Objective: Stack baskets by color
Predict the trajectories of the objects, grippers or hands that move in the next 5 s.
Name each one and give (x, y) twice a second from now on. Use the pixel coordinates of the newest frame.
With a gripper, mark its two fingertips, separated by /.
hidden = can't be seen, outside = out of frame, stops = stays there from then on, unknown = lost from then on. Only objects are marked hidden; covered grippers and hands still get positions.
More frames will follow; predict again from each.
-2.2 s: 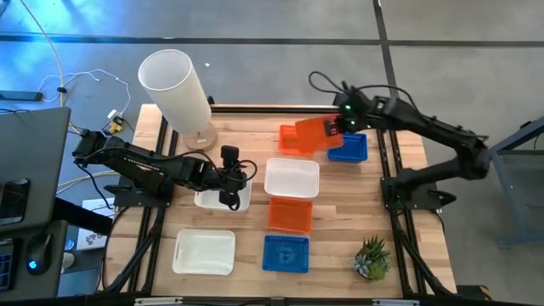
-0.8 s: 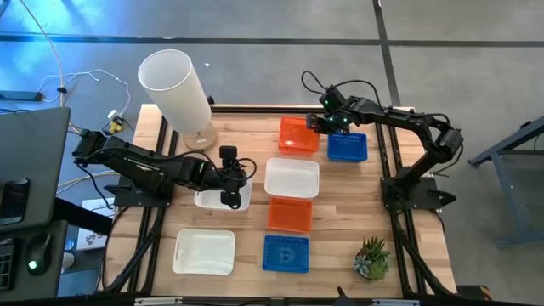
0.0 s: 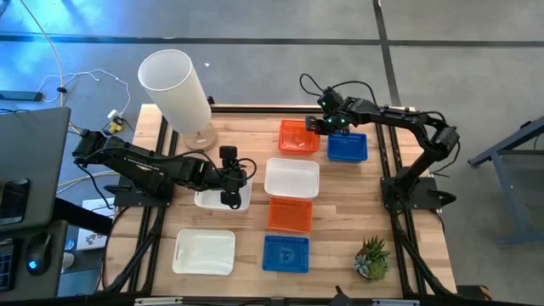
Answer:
robot's left gripper: (246, 166)/(246, 176) (246, 166)/(246, 176) (246, 166)/(246, 176) (241, 171)/(241, 181) (233, 174)/(231, 183) (232, 167)/(231, 176) (233, 170)/(231, 179) (233, 172)/(233, 174) stops
robot's right gripper: (315, 133)/(315, 133) (312, 131)/(315, 131) (310, 123)/(313, 123) (309, 136)/(312, 135) (305, 155)/(307, 152) (311, 176)/(313, 173) (317, 195)/(319, 191) (320, 207)/(322, 203) stops

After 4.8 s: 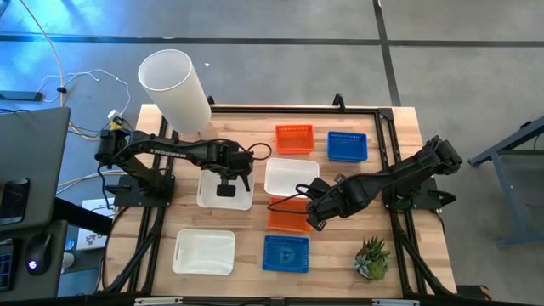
white basket: (225, 190) (228, 191) (231, 189) (239, 183) (254, 176) (266, 173) (275, 171) (279, 172) (285, 174) stops
robot's left gripper: (235, 172)/(235, 172) (237, 173)/(237, 173) (239, 172)/(239, 172) (244, 163)/(244, 163) (257, 153)/(257, 153) (271, 149)/(271, 149) (281, 146)/(281, 146) (286, 154)/(286, 154) (293, 150)/(293, 150) (295, 154)/(295, 154) (291, 158)/(291, 158)
robot's right gripper: (318, 204)/(321, 201) (318, 205)/(321, 201) (318, 205)/(321, 201) (318, 204)/(320, 201) (314, 185)/(317, 183) (325, 162)/(329, 159) (334, 151)/(338, 149) (336, 151)/(340, 149) stops

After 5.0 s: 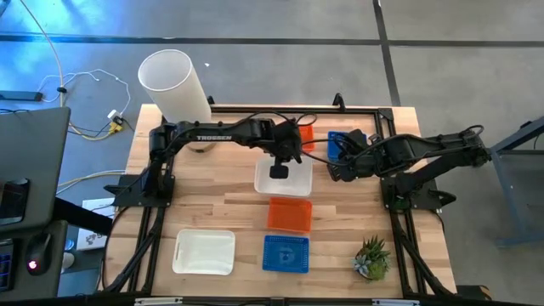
orange basket: (290, 215) (290, 215) (290, 215) (290, 215) (290, 215) (290, 215) (290, 215) (291, 217) (296, 219) (302, 217) (308, 215)
blue basket: (286, 254) (286, 254) (286, 254) (286, 254) (286, 254) (286, 254) (286, 254) (286, 256) (286, 260) (286, 264) (286, 269)
robot's left gripper: (291, 158)/(291, 158) (290, 157)/(290, 161) (285, 147)/(284, 156) (265, 153)/(264, 162) (256, 168)/(254, 177) (241, 175)/(240, 184) (233, 180)/(233, 189) (231, 186)/(230, 195) stops
robot's right gripper: (338, 153)/(342, 151) (338, 154)/(342, 152) (338, 158)/(341, 155) (331, 179)/(336, 174) (317, 206)/(325, 199) (312, 219)/(320, 213) (305, 222)/(314, 218) (306, 221)/(314, 218) (315, 217)/(316, 216) (321, 214)/(321, 214) (331, 210)/(331, 210)

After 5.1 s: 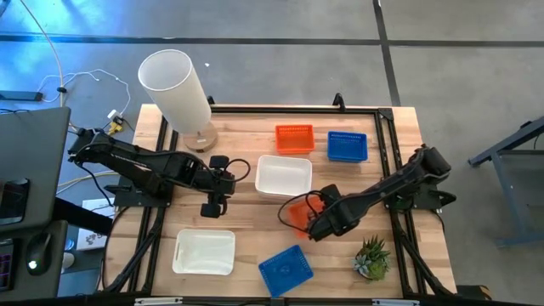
orange basket: (309, 214) (313, 199) (314, 182) (306, 163) (298, 144) (292, 129) (293, 133) stops
robot's right gripper: (333, 209)/(333, 209) (340, 204)/(340, 204) (335, 172)/(335, 172) (317, 127)/(317, 127) (312, 116)/(312, 116) (308, 126)/(308, 126) (311, 131)/(311, 131) (313, 132)/(313, 132) (309, 132)/(309, 132) (308, 131)/(311, 131) (310, 129)/(315, 128)

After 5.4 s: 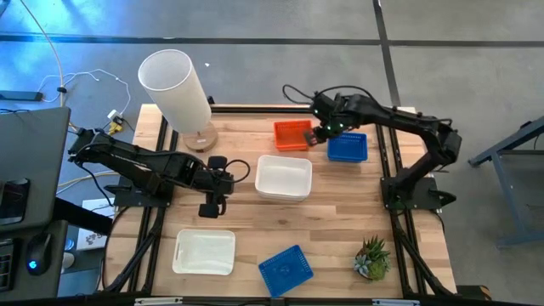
white basket: (204, 252) (204, 252) (204, 252) (204, 252) (204, 252) (206, 250) (207, 247) (221, 235) (241, 212) (259, 189) (270, 171)
robot's left gripper: (229, 186)/(228, 196) (222, 187)/(222, 198) (211, 202)/(210, 216) (212, 216)/(210, 230) (212, 219)/(210, 233) (213, 224)/(212, 229) (217, 228)/(217, 228) (226, 213)/(226, 213) (243, 187)/(243, 187) (260, 166)/(260, 166) (270, 147)/(270, 147)
robot's right gripper: (317, 139)/(322, 137) (325, 154)/(330, 151) (324, 166)/(328, 162) (324, 171)/(328, 166) (325, 171)/(329, 167) (327, 171)/(331, 167) (327, 171)/(331, 167) (327, 173)/(331, 169) (327, 170)/(332, 166) (328, 160)/(333, 157) (328, 135)/(333, 132)

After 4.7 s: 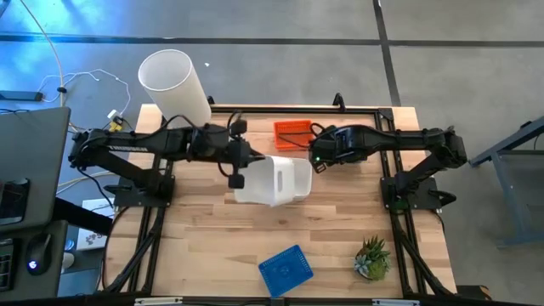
white basket: (284, 177) (284, 177) (284, 177) (283, 177) (278, 179) (271, 179) stops
white basket: (284, 179) (284, 179) (284, 179) (283, 180) (278, 182) (271, 182) stops
white basket: (265, 180) (273, 165) (276, 165) (277, 174) (276, 174) (271, 177) stops
robot's left gripper: (265, 156)/(265, 156) (271, 140)/(271, 140) (278, 142)/(278, 142) (284, 154)/(284, 154) (282, 154)/(282, 154) (278, 159)/(278, 159) (278, 155)/(277, 161) (271, 148)/(269, 156) (249, 170)/(248, 178) (239, 189)/(238, 197) (235, 189)/(235, 198)
robot's right gripper: (329, 154)/(334, 151) (327, 125)/(333, 123) (332, 123)/(338, 120) (334, 123)/(339, 121) (334, 123)/(340, 120) (334, 123)/(340, 120) (333, 126)/(339, 123) (325, 152)/(330, 149) (314, 186)/(318, 180) (300, 219)/(302, 208) (294, 244)/(291, 232)

